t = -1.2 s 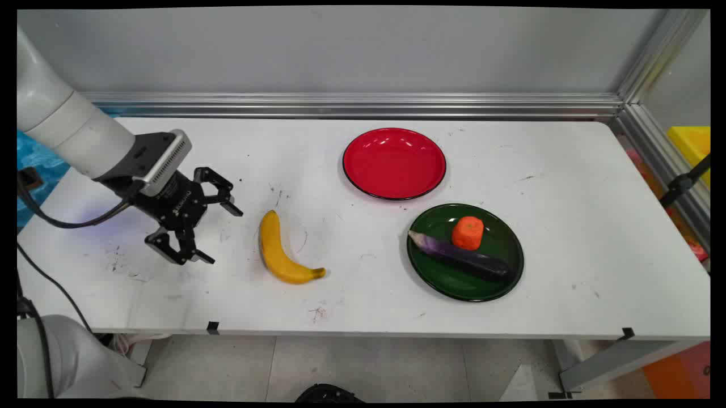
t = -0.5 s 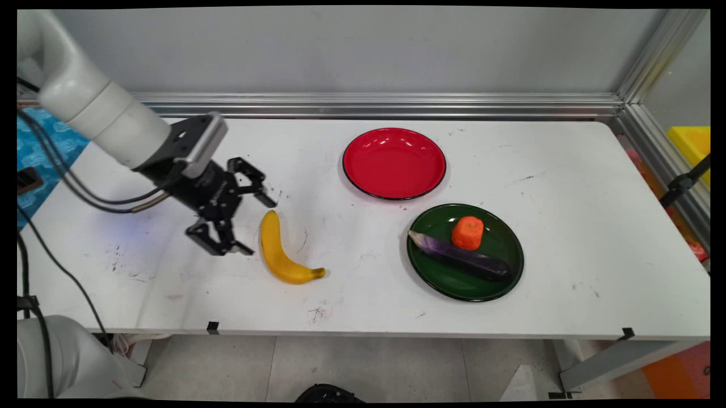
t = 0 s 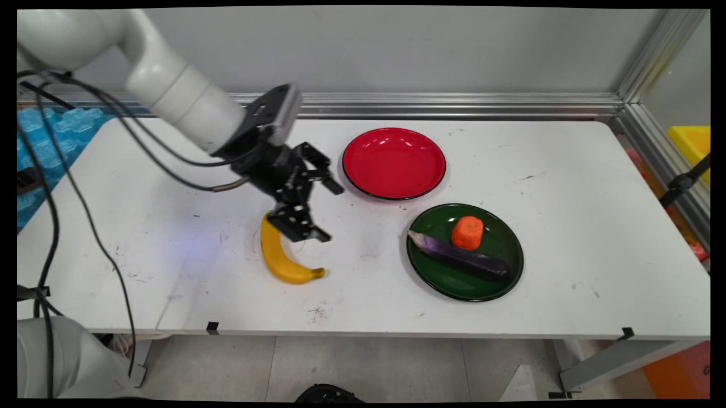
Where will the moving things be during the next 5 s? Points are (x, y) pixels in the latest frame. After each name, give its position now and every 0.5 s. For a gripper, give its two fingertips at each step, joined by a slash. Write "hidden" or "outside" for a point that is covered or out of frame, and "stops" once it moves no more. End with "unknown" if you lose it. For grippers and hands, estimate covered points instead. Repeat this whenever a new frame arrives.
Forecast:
purple eggplant: (459, 255) (459, 255) (459, 255) (459, 255) (459, 255) (460, 256) (460, 256) (457, 246) (450, 219) (443, 192) (415, 170)
black two-finger gripper: (343, 192)/(329, 239) (401, 194)/(395, 241) (429, 208)/(422, 250) (441, 221)/(435, 260) (450, 223)/(442, 263) (454, 229)/(445, 268) (455, 236)/(448, 268) (451, 233)/(447, 255) (442, 208)/(439, 229) (433, 183)/(430, 203) (406, 161)/(403, 181)

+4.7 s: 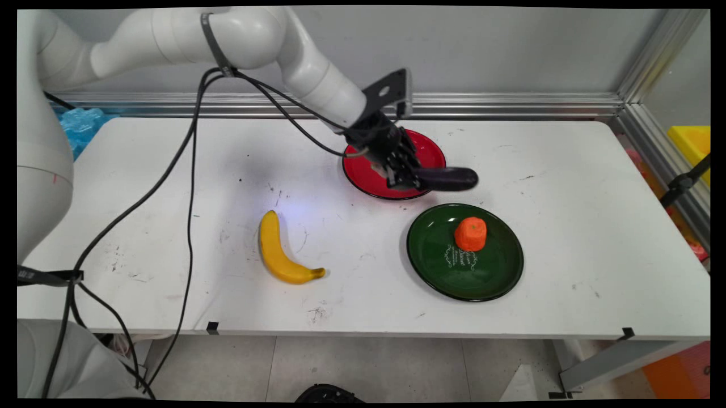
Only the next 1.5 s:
purple eggplant: (428, 177) (404, 165) (395, 165) (390, 170)
black two-finger gripper: (420, 168)/(416, 188) (395, 156)/(393, 176) (388, 158)/(388, 176) (383, 163)/(382, 181)

